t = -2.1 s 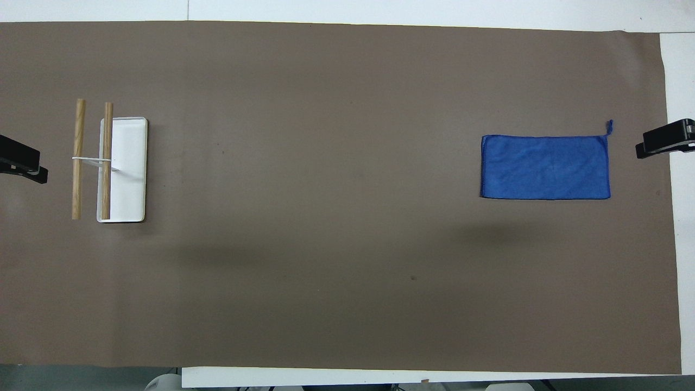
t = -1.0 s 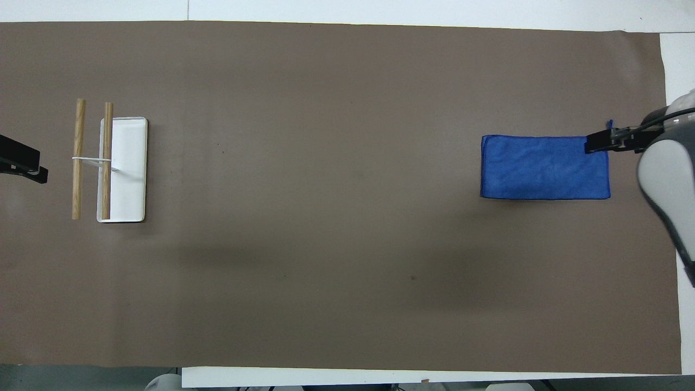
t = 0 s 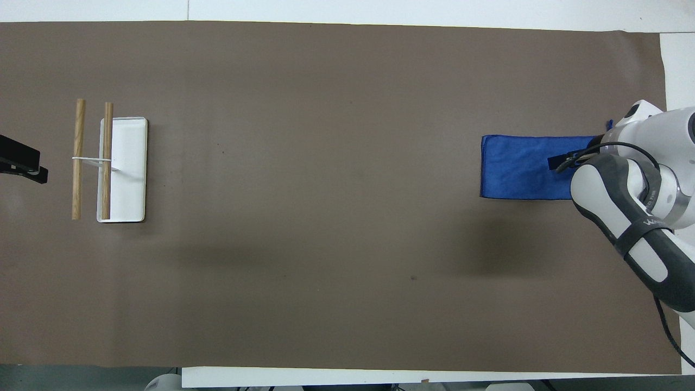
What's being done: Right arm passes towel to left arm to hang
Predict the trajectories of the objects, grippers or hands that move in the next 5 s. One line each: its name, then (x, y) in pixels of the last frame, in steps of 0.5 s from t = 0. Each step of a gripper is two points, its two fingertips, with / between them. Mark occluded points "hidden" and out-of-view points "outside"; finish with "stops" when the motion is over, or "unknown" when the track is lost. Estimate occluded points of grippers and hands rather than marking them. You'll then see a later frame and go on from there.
blue towel: (545, 167) (545, 167) (545, 166) (533, 171) (506, 177) (428, 176) (323, 169) (262, 165) (251, 168) (247, 170) (244, 172)
robot's left gripper: (42, 176)/outside (42, 176)/outside (42, 176)/outside (42, 176)/outside (41, 176)/outside (72, 134)/(32, 177) (144, 107)/(149, 160) (197, 131)/(210, 179) (210, 140)/(223, 186) (220, 159)/(228, 205) (222, 160)/(229, 191)
robot's right gripper: (588, 158)/(550, 164) (580, 164)/(544, 171) (568, 165)/(554, 167) (556, 171)/(552, 172) (528, 172)/(523, 171) (425, 164)/(420, 160) (327, 155)/(324, 149) (264, 154)/(262, 147) (263, 155)/(261, 148) stops

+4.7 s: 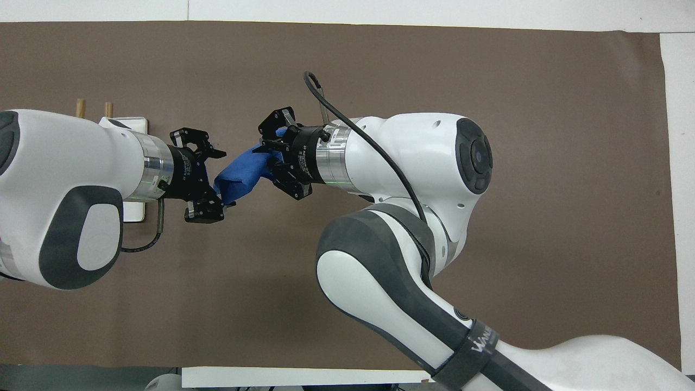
blue towel: (244, 172) (244, 172) (243, 171) (238, 183) (213, 167) (159, 151) (146, 164) (142, 166) (130, 168) (105, 147) (82, 136)
robot's left gripper: (222, 156)/(230, 201) (222, 165)/(226, 179) (219, 169)/(219, 170) (213, 164)/(213, 165) (170, 137)/(170, 138) (127, 132)/(127, 134) (108, 134)/(108, 135) (112, 142)/(112, 144) (91, 149)/(91, 150) (53, 117)/(53, 119) (33, 98)/(33, 99)
robot's right gripper: (259, 158)/(257, 151) (259, 158)/(257, 151) (259, 158)/(256, 151) (266, 168)/(256, 132) (360, 178)/(321, 148) (521, 142)/(473, 131) (662, 136)/(608, 132) (671, 149)/(615, 146) (672, 149)/(616, 146) (680, 148)/(624, 144) (683, 152)/(627, 149)

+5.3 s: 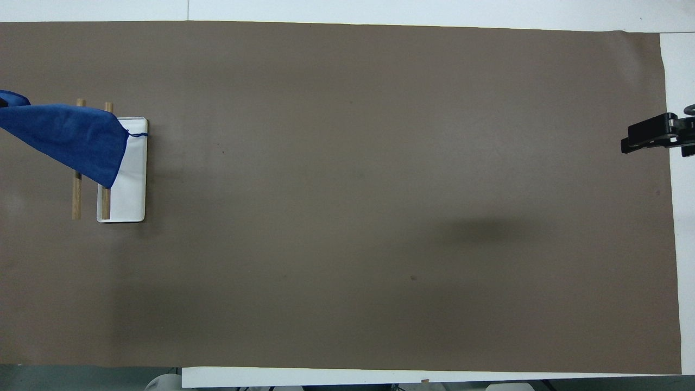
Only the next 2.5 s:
blue towel: (72, 138) (74, 141) (82, 146) (103, 147) stops
robot's left gripper: (3, 100)/(3, 102) outside (16, 131)/(14, 135) outside outside (21, 178)/outside

